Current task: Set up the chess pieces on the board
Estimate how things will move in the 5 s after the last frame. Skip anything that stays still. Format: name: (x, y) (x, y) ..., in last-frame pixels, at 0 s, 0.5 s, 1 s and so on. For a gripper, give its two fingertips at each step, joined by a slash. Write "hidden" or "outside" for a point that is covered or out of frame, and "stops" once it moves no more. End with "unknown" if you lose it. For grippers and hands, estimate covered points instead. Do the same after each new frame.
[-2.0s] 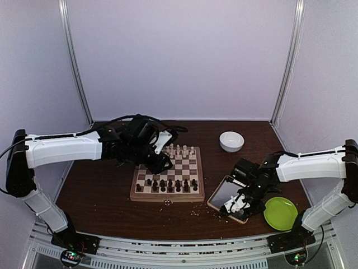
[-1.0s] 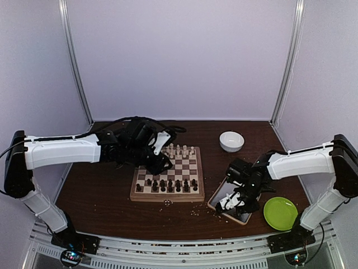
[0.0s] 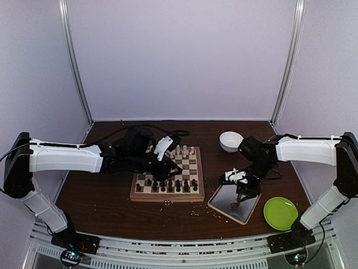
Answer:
dark chess knight: (235, 206) (235, 206) (234, 206) (232, 205) (218, 197) (202, 194) (195, 210) (191, 208) stops
left gripper: (180, 173)/(182, 170) (180, 173)/(183, 170) (179, 175)/(182, 172) (182, 175)/(185, 171) (195, 190)/(196, 182) (204, 193)/(203, 184) (197, 206)/(198, 202) (190, 210)/(192, 205) stops
right gripper: (236, 200)/(239, 203) (235, 203)/(239, 206) (234, 205)/(237, 208) (231, 204)/(235, 206) (220, 191)/(223, 193) (219, 186)/(222, 190) (229, 192)/(232, 198) (228, 189)/(230, 196) (227, 187)/(230, 195) stops

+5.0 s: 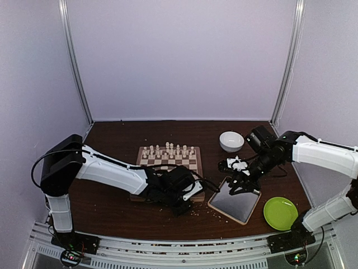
dark chess knight: (189, 208) (187, 200) (193, 193) (197, 189) (198, 188) (203, 177) (214, 156) (216, 148) (218, 145) (219, 143) (209, 144)
left gripper: (188, 210)/(191, 206) (185, 204)/(187, 200) (191, 197)/(193, 193) (195, 193)/(196, 190) (196, 192)/(197, 189) (196, 187)/(195, 182) (205, 153)/(204, 150) (213, 144)/(213, 140) (215, 145)/(215, 142) (218, 146)/(217, 143) (208, 146)/(208, 143)
right gripper: (228, 186)/(230, 194) (227, 186)/(229, 194) (213, 179)/(214, 186) (203, 180)/(204, 187) (198, 185)/(199, 189) (204, 175)/(206, 178) (215, 154)/(217, 157) (218, 146)/(220, 149) (219, 144)/(221, 147) (220, 142)/(222, 146) (222, 142)/(223, 147)

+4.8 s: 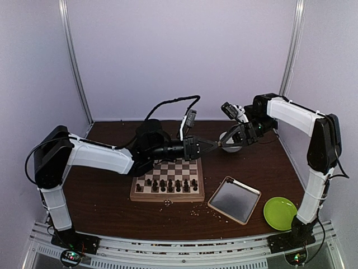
dark chess knight: (220, 143) (187, 145) (154, 161) (140, 186) (144, 187) stops
left gripper: (219, 146)/(219, 143) (185, 147)/(185, 144) (152, 162)/(154, 160) (138, 186)/(141, 184) (143, 188)/(146, 187) (145, 187)/(148, 186) (145, 188)/(149, 187) (144, 185)/(150, 184) (152, 163)/(157, 161) (159, 143)/(164, 139) (160, 138)/(166, 132)
right gripper: (220, 142)/(222, 147) (226, 142)/(227, 146) (232, 150)/(233, 153) (237, 158)/(238, 162) (238, 158)/(239, 161) (238, 159)/(239, 163) (238, 160)/(239, 163) (238, 160)/(240, 163) (243, 152)/(245, 156) (246, 148)/(249, 151) (235, 176)/(239, 180)

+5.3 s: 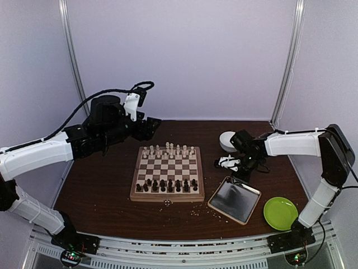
dark chess pawn: (230, 180) (230, 180) (230, 181) (229, 181) (229, 181) (227, 182) (219, 186) (219, 191) (218, 191) (217, 190) (217, 181)
left gripper: (156, 128)/(162, 120) (159, 136)/(164, 129) (162, 138)/(167, 132) (164, 140)/(169, 135) (165, 143)/(170, 138) (171, 162)/(175, 156) (202, 193)/(201, 182) (218, 192)/(217, 182) (220, 191)/(219, 185) (221, 190)/(220, 186) (220, 181)/(219, 179)
right gripper: (230, 180)/(235, 184) (228, 179)/(233, 183) (227, 179)/(231, 183) (226, 180)/(230, 183) (226, 180)/(229, 183) (225, 181)/(228, 183) (218, 185)/(220, 187) (218, 190)/(220, 192) (217, 190)/(219, 192) (217, 189)/(219, 191) (218, 180)/(220, 185)

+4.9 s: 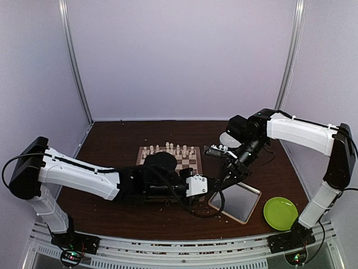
dark chess pawn: (219, 186) (204, 151) (205, 148) (206, 147) (204, 145) (203, 144) (184, 157) (175, 172) (180, 176) stops
left gripper: (222, 186)/(222, 183) (204, 153)/(204, 150) (205, 150)/(205, 147) (206, 148)/(206, 146) (204, 146)/(204, 143) (203, 145)/(203, 141) (168, 151)/(171, 144) (144, 161)/(149, 152) (145, 165)/(150, 156) (150, 161)/(154, 154) (171, 159)/(176, 156)
right gripper: (217, 186)/(220, 189) (221, 143)/(222, 151) (213, 142)/(214, 148) (208, 143)/(208, 148) (204, 143)/(205, 147) (201, 143)/(202, 146) (182, 156)/(185, 158) (174, 171)/(177, 172) (179, 176)/(182, 176) (180, 171)/(184, 171) (231, 156)/(234, 160)

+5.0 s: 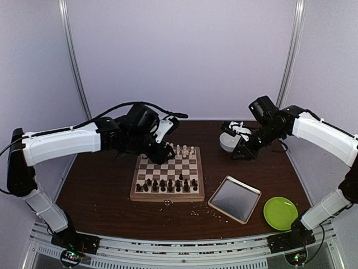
dark chess pawn: (181, 177) (181, 177) (181, 177) (181, 177) (181, 177) (174, 173) (162, 176) (151, 179) (141, 181) stops
left gripper: (171, 159)/(175, 155) (179, 175)/(185, 172) (179, 178)/(184, 176) (180, 177)/(185, 175) (180, 179)/(183, 177) (172, 174)/(175, 172) (161, 177)/(164, 175) (149, 180)/(152, 178) (139, 182)/(143, 180) (138, 183)/(142, 182) (132, 160)/(138, 157)
right gripper: (231, 156)/(234, 160) (233, 158)/(237, 161) (233, 159)/(236, 162) (232, 161)/(235, 164) (232, 163)/(235, 166) (232, 163)/(235, 166) (231, 164)/(235, 167) (230, 165)/(234, 168) (230, 166)/(234, 169) (230, 166)/(234, 169) (235, 147)/(239, 150)

